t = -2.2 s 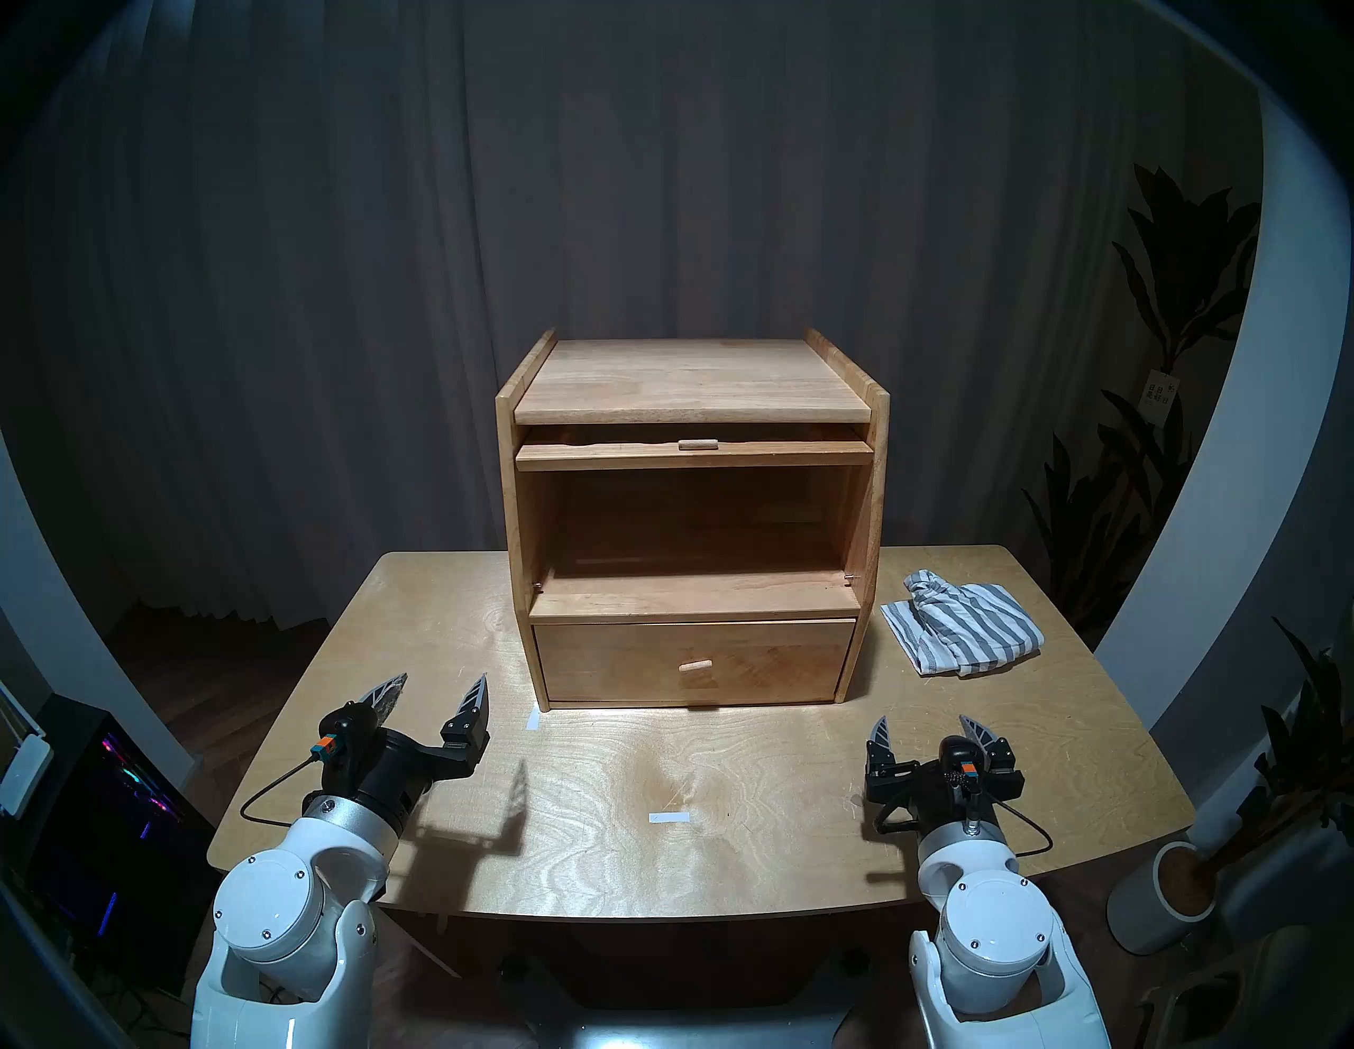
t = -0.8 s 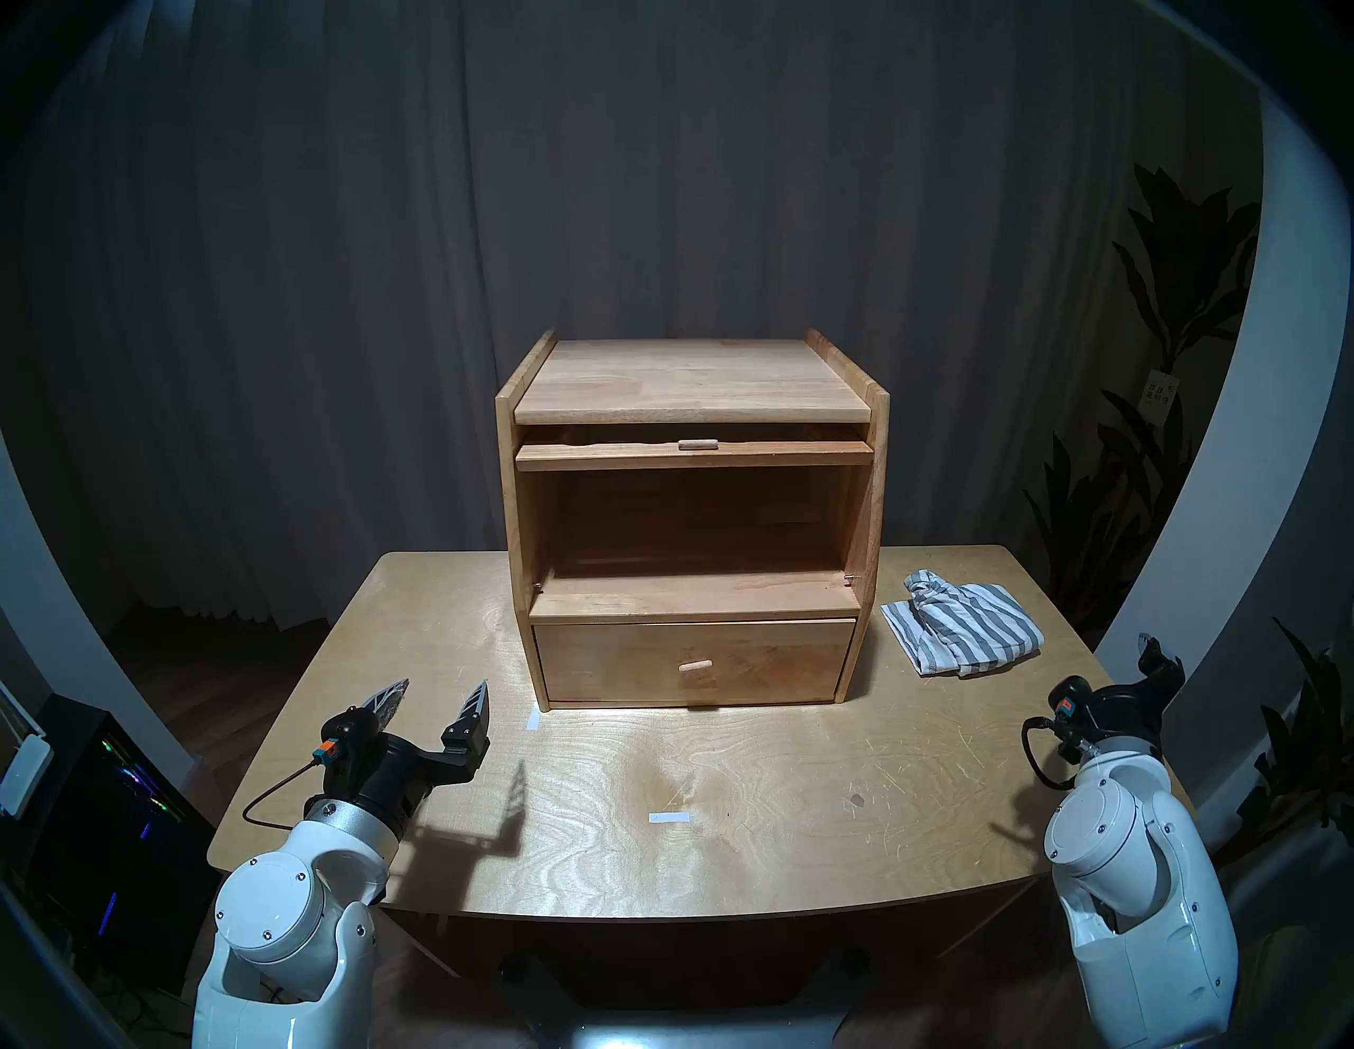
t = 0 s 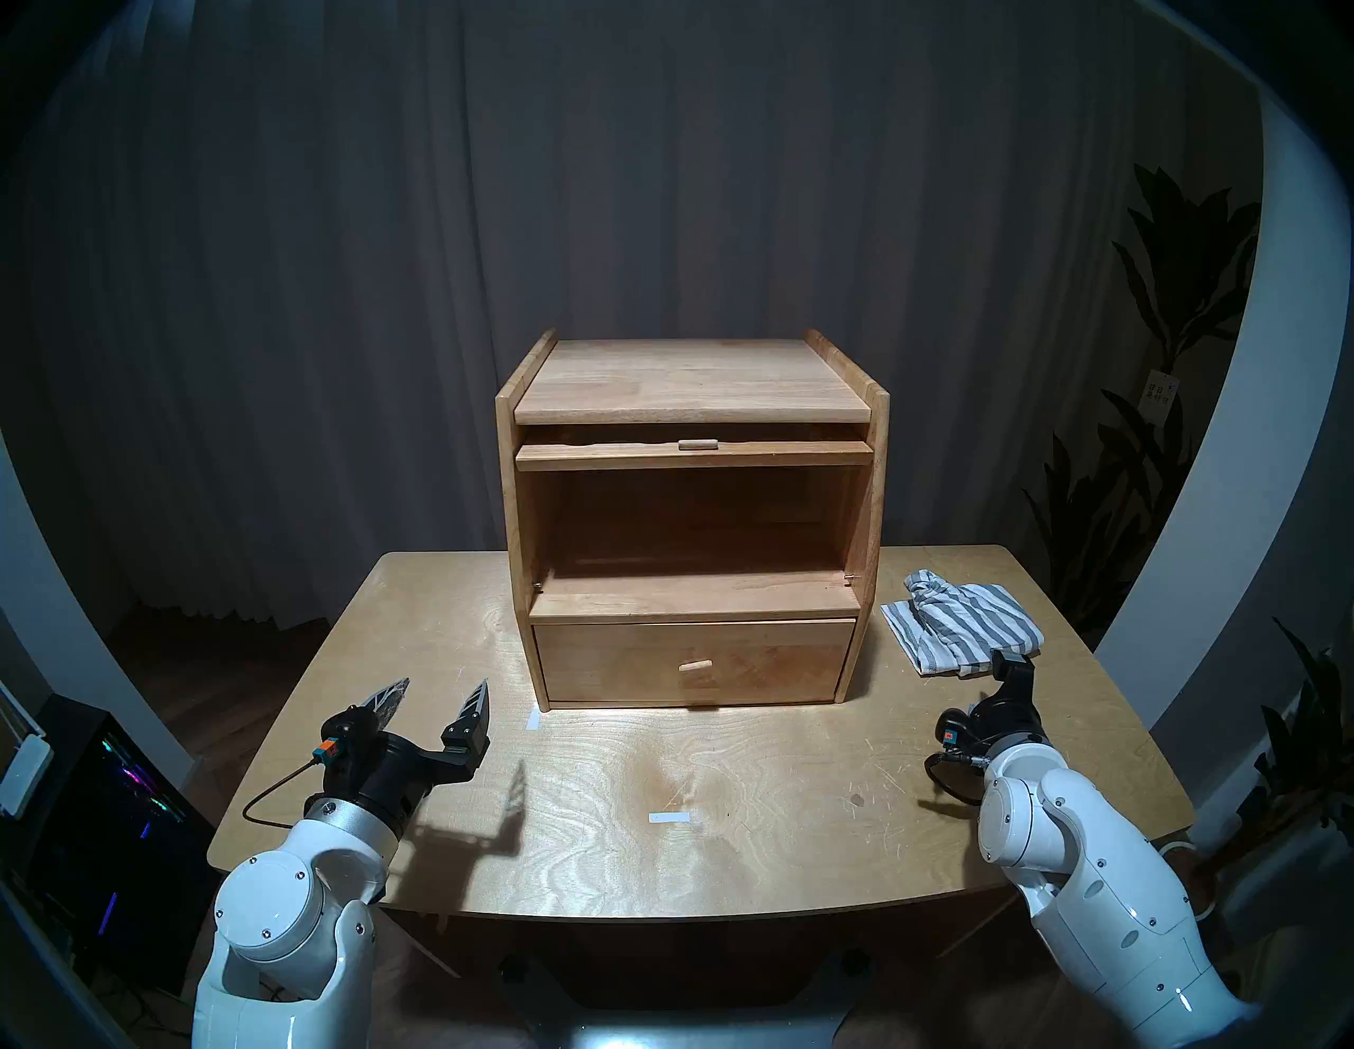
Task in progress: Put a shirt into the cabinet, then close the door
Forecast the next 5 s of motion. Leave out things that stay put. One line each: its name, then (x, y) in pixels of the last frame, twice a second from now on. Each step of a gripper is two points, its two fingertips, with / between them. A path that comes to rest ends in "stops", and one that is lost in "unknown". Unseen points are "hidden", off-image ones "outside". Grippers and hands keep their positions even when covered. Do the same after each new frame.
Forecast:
striped shirt: (963, 624) (962, 624) (961, 622) (950, 601) (919, 561) (908, 479) (905, 389) (884, 301) (854, 217) (806, 270) (755, 389)
robot's right gripper: (990, 651)/(972, 703) (995, 632)/(981, 683) (995, 617)/(983, 663) (974, 631)/(973, 633) (959, 571)/(958, 573) (948, 485)/(947, 487) (952, 399)/(950, 401) (952, 306)/(950, 308) (921, 215)/(919, 217) (903, 173)/(899, 175) (812, 390)/(810, 391)

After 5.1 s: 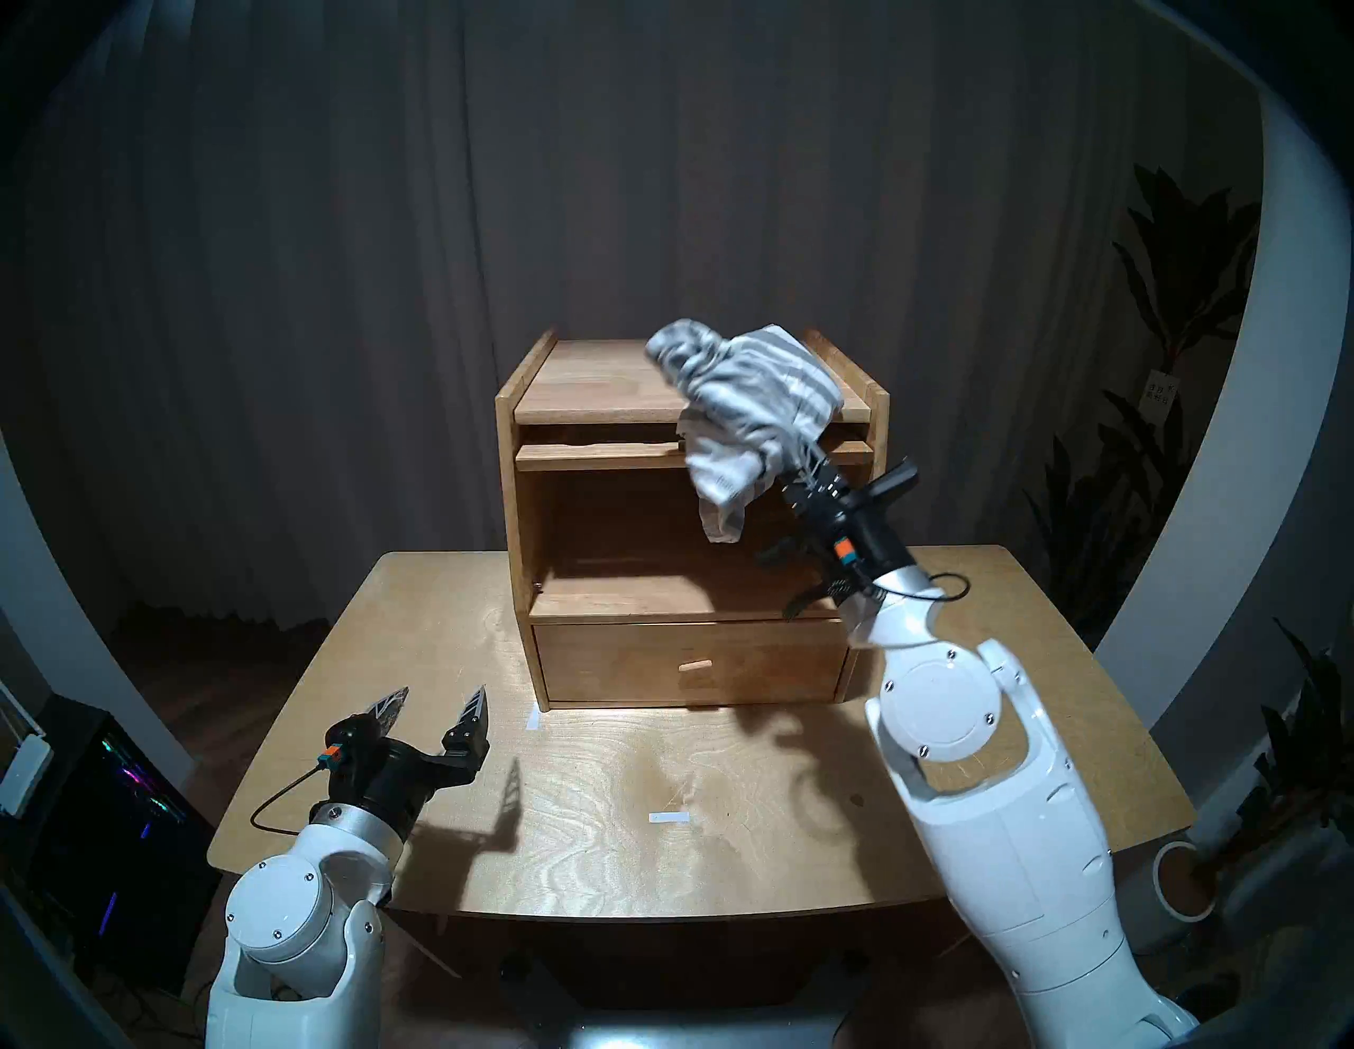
striped shirt: (745, 412) (605, 615) (616, 687) (745, 595) (813, 539) (789, 538) (770, 536) (761, 531) (736, 529) (725, 523) (724, 517)
robot's right gripper: (783, 435)/(780, 436) (645, 637)/(643, 638) (653, 698)/(650, 700) (772, 632)/(770, 633) (852, 524)/(849, 525) (782, 540)/(780, 540) (772, 524)/(770, 525) (772, 512)/(770, 512) (720, 503)/(718, 504) (728, 473)/(726, 473) (739, 477)/(737, 477)

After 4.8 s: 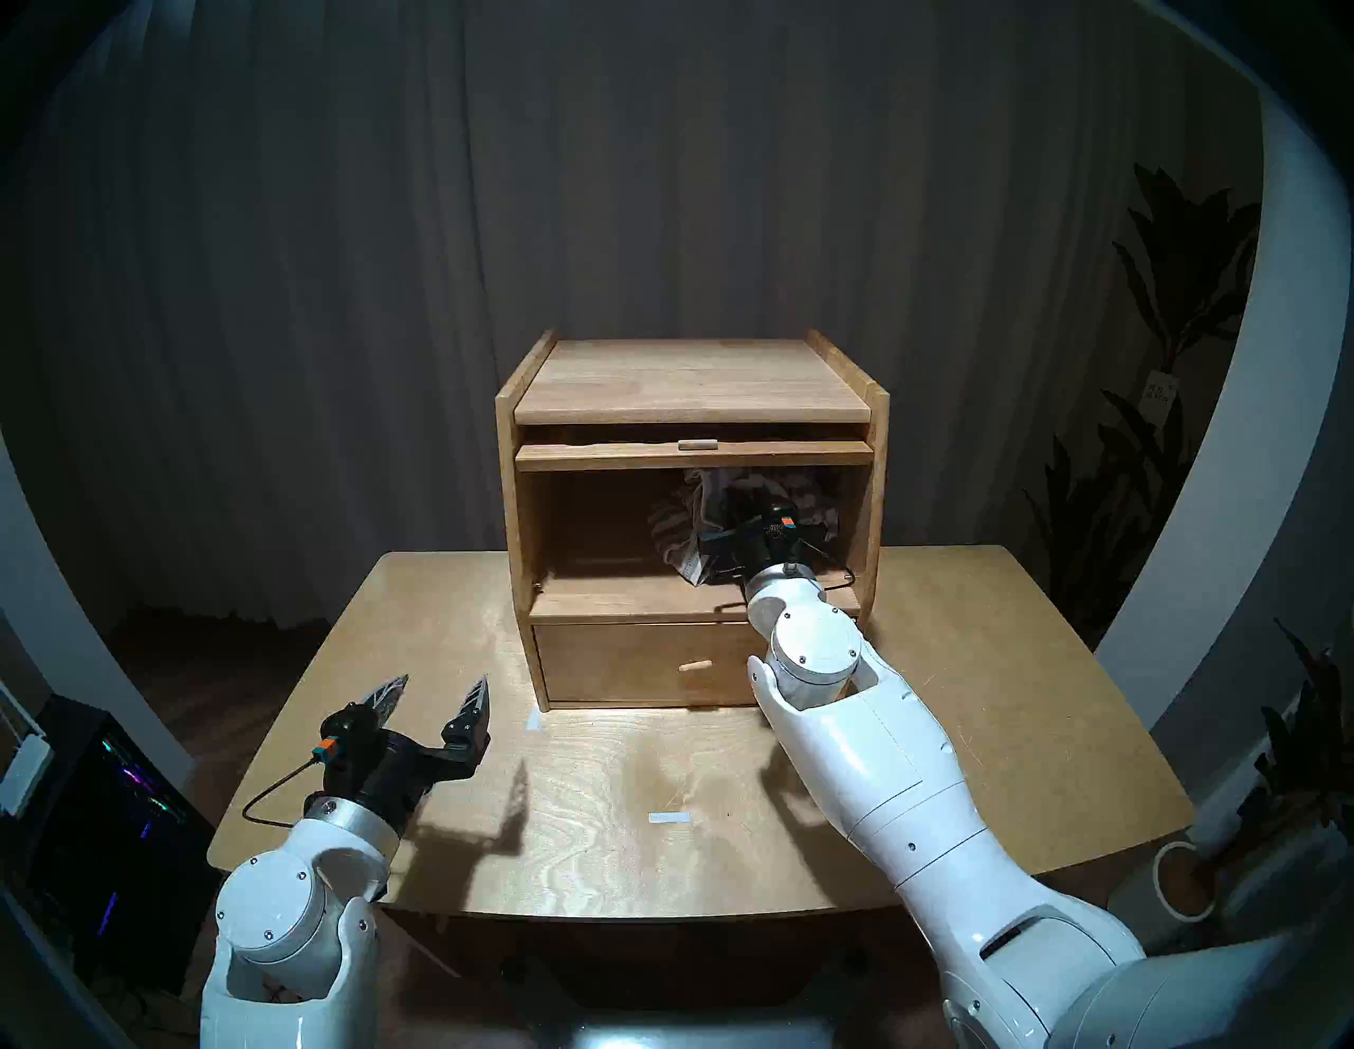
striped shirt: (734, 518) (708, 515) (701, 514) (710, 510) (713, 508) (711, 508) (708, 508) (705, 506) (704, 506) hidden hidden
robot's right gripper: (742, 480)/(740, 480) (712, 468)/(710, 468) (701, 478)/(699, 478) (717, 493)/(715, 494) (717, 477)/(715, 477) (747, 494)/(693, 496) (732, 524)/(676, 527) (704, 539)/(645, 551) (599, 550)/(535, 580) (548, 484)/(476, 527) (727, 336)/(644, 373)

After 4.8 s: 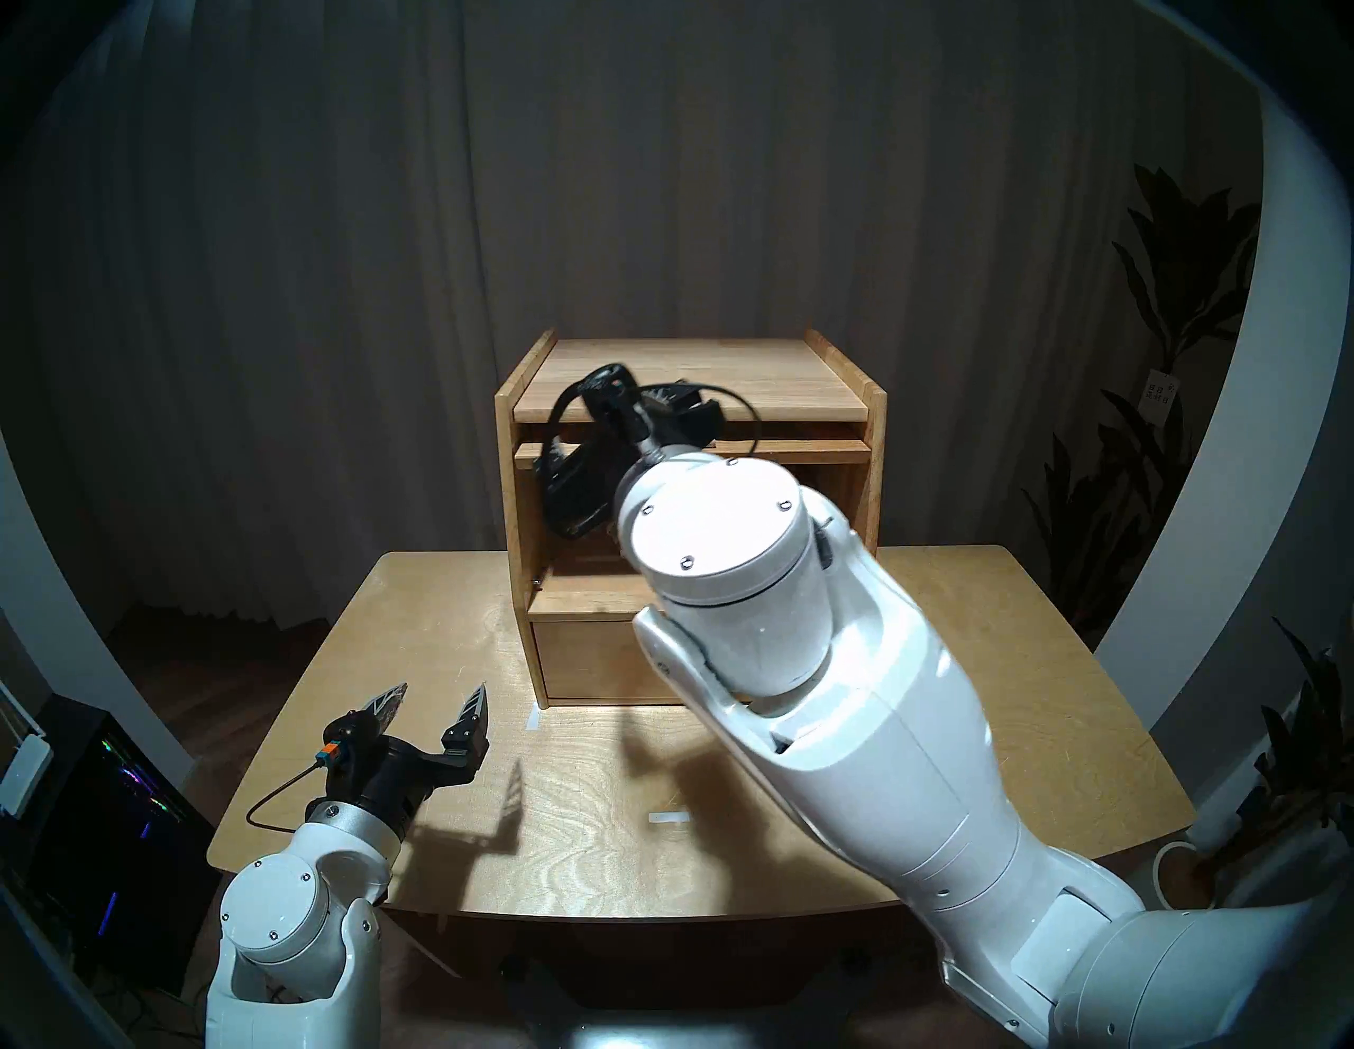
robot's right gripper: (639, 395)/(561, 436) (879, 251)/(779, 282) (1096, 240)/(983, 252) (1093, 355)/(992, 373) (1091, 482)/(1007, 501) (1147, 590)/(1074, 607) (1210, 600)/(1138, 612) (1235, 558)/(1166, 565) (1185, 534)/(1114, 543) (1110, 495)/(1042, 510) (1107, 537)/(1046, 553)

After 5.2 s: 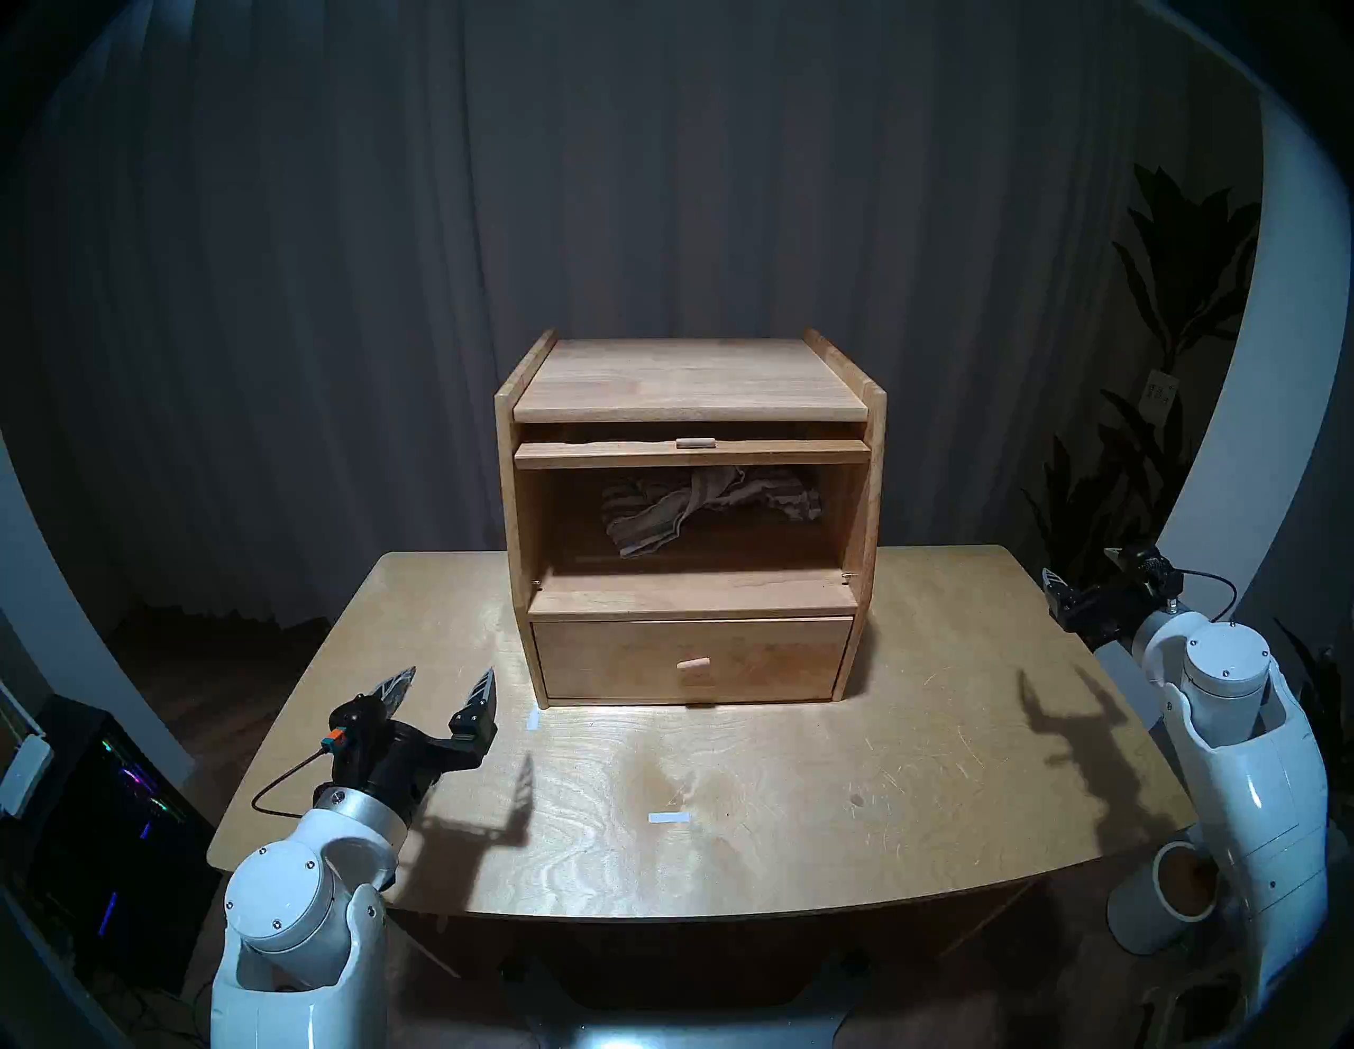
robot's left gripper: (420, 670)/(487, 672) (434, 643)/(504, 650) (407, 588)/(488, 602) (402, 582)/(488, 602) (409, 550)/(502, 592) (357, 463)/(459, 515) (514, 474)/(604, 547) (584, 507)/(645, 586) (601, 481)/(647, 556) (655, 471)/(687, 543) (551, 396)/(590, 469)
robot's right gripper: (1105, 551)/(1046, 569) (1105, 564)/(1051, 585) (1110, 559)/(1058, 586) (1113, 559)/(1063, 592) (1089, 551)/(1041, 590) (1085, 544)/(1038, 586) (1085, 537)/(1039, 581) stops

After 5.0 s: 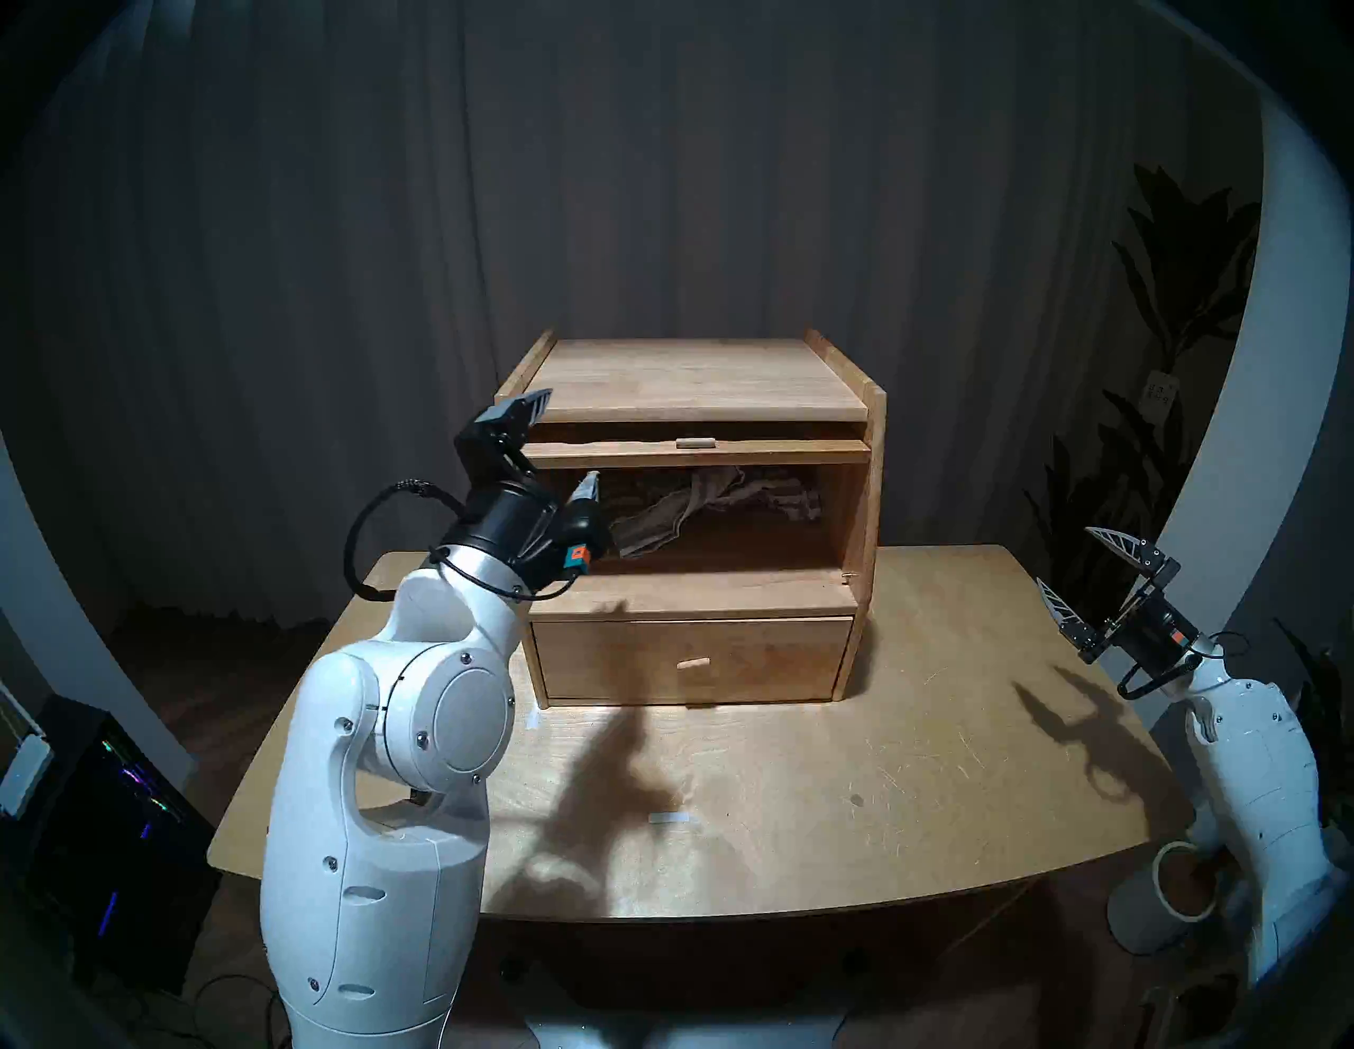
robot's left gripper: (551, 396)/(590, 469) (591, 478)/(618, 553) (628, 425)/(650, 506) (659, 436)/(671, 508) (631, 426)/(640, 493) (595, 467)/(607, 532) (618, 444)/(633, 517) (633, 447)/(636, 516) (636, 428)/(639, 496) stops
robot's right gripper: (1087, 530)/(1039, 578) (1087, 532)/(1039, 579) (1083, 528)/(1035, 574) (1080, 522)/(1032, 569) (1077, 521)/(1030, 568) (1073, 522)/(1028, 568) (1073, 520)/(1028, 567) (1078, 515)/(1031, 561) (1084, 510)/(1036, 554) stops

